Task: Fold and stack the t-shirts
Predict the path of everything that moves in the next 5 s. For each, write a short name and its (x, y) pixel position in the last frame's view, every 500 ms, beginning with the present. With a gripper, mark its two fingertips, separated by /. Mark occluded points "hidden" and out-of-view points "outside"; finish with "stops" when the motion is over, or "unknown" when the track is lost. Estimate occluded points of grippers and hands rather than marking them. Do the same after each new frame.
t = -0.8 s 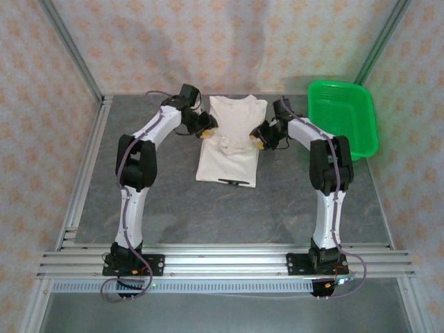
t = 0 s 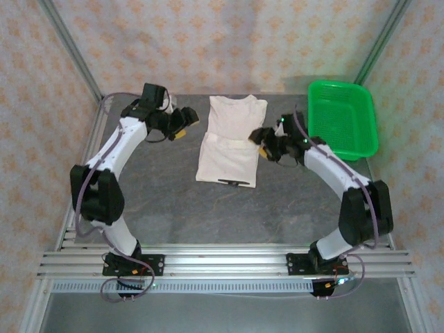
white t-shirt with black print: (232, 142) (232, 142) (232, 142) (232, 142) (232, 143) (228, 155) (227, 172) (229, 162) (229, 160) stops
robot's left gripper: (185, 131)/(198, 121) (183, 177)/(195, 167) (191, 182)/(201, 173) (200, 183)/(209, 176) (205, 173)/(205, 173) (197, 191)/(197, 191) (191, 205)/(192, 205) (197, 183)/(197, 183) (203, 159)/(203, 158) (205, 145)/(205, 145) (206, 140)/(211, 136)
robot's right gripper: (251, 139)/(259, 149) (254, 183)/(264, 194) (251, 180)/(258, 190) (247, 174)/(252, 182) (249, 179)/(249, 179) (245, 191)/(245, 191) (240, 215)/(240, 215) (249, 183)/(249, 183) (255, 154)/(256, 154) (256, 144)/(256, 144) (256, 141)/(258, 143)

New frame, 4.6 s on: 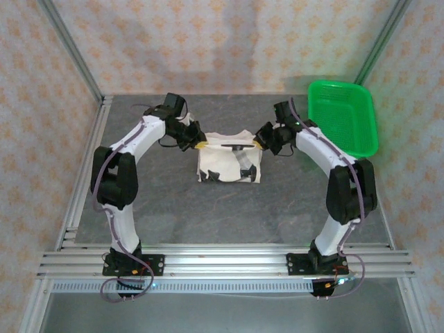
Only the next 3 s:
robot's left gripper: (206, 144)/(206, 144) (205, 131)/(213, 123) (158, 85)/(170, 70) (108, 127)/(131, 114) (112, 165)/(136, 155) (125, 163)/(149, 157) (132, 158)/(156, 154)
robot's right gripper: (256, 143)/(256, 143) (256, 129)/(261, 137) (268, 80)/(281, 96) (309, 144)/(331, 159) (313, 159)/(336, 171) (308, 156)/(331, 165) (309, 152)/(332, 161)

